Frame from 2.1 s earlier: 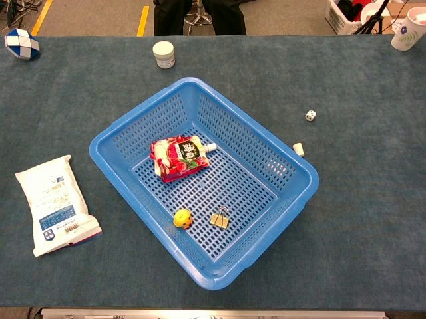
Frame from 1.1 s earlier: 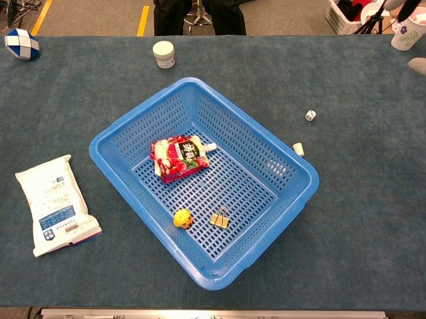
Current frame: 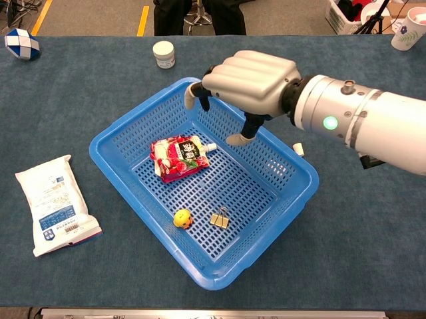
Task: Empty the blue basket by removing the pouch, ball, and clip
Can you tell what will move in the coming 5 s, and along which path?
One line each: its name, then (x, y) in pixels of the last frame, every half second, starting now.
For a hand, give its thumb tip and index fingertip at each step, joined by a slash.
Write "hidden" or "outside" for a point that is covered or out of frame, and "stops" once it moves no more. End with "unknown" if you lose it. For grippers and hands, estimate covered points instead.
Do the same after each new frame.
blue plastic basket: (204, 181) (204, 181) (204, 181) (212, 175) (229, 165) stops
red spouted pouch: (180, 158) (180, 158) (180, 158) (188, 152) (204, 144) (204, 144) (203, 145) (202, 152) (202, 153) (204, 157) (207, 163)
yellow duck ball: (183, 219) (183, 219) (183, 219) (187, 212) (203, 201) stops
yellow binder clip: (220, 219) (220, 219) (220, 219) (224, 215) (235, 208) stops
silver robot hand: (227, 140)/(188, 108) (212, 162)/(174, 135) (246, 159)/(209, 133) (274, 153)/(234, 129) (275, 149)/(234, 123) (233, 151)/(194, 124) (226, 151)/(190, 127) (225, 164)/(187, 142) (217, 154)/(180, 129) (214, 161)/(176, 137) (217, 172)/(178, 143)

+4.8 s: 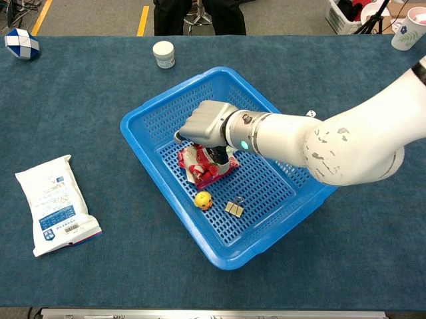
red spouted pouch: (207, 163) (208, 163) (207, 161) (203, 148) (249, 64) (301, 47) (304, 87) (314, 108) stops
silver robot hand: (217, 169)/(178, 143) (218, 177)/(178, 144) (218, 174)/(181, 144) (216, 156)/(180, 130) (259, 80)/(229, 38) (306, 62)/(286, 22) (302, 78)/(268, 31) (260, 113)/(224, 81) (235, 164)/(205, 144) (226, 195)/(200, 179) (220, 203)/(197, 189)

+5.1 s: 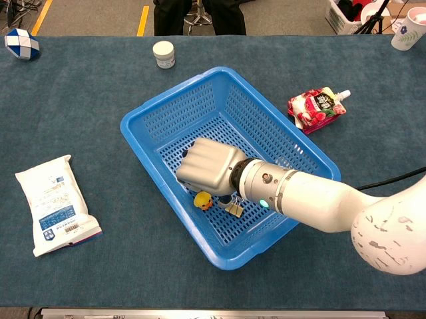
yellow duck ball: (203, 201) (203, 201) (203, 201) (202, 196) (222, 127) (313, 66) (307, 106) (278, 148) (284, 148) stops
silver robot hand: (219, 205)/(196, 191) (214, 204)/(194, 193) (212, 205)/(195, 194) (212, 199)/(194, 189) (233, 132)/(217, 116) (322, 72)/(312, 54) (315, 112)/(304, 97) (294, 109)/(263, 76) (246, 140)/(219, 126) (240, 195)/(219, 188) (242, 208)/(225, 204)

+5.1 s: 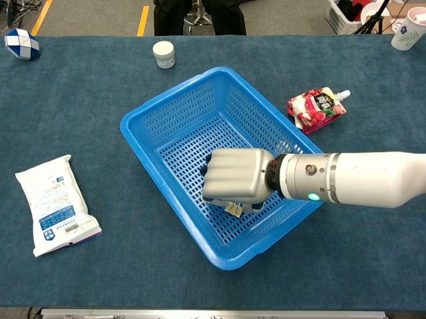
yellow binder clip: (235, 208) (233, 203) (229, 196) (228, 191) (228, 190) (223, 186) (221, 185) (220, 186) stops
silver robot hand: (243, 209)/(227, 205) (241, 202)/(226, 198) (237, 193)/(223, 189) (235, 188)/(222, 183) (236, 189)/(222, 184) (232, 184)/(217, 179) (230, 182)/(214, 177) (228, 187)/(213, 182) (227, 188)/(213, 184) (225, 188)/(213, 184) (223, 186)/(212, 182)

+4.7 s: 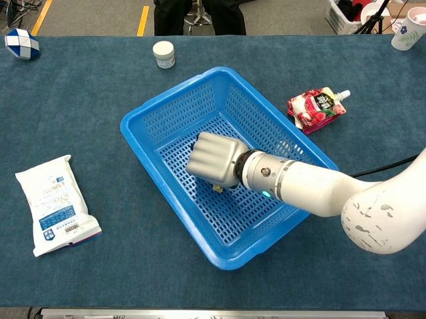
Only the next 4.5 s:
yellow binder clip: (218, 186) (216, 184) (212, 165) (282, 97) (325, 67) (322, 90) (317, 105) (318, 110) stops
silver robot hand: (224, 187)/(213, 183) (222, 185)/(211, 181) (220, 167)/(208, 160) (288, 101)/(286, 92) (331, 71)/(335, 62) (336, 88)/(323, 61) (337, 88)/(298, 33) (414, 54)/(396, 0) outside outside

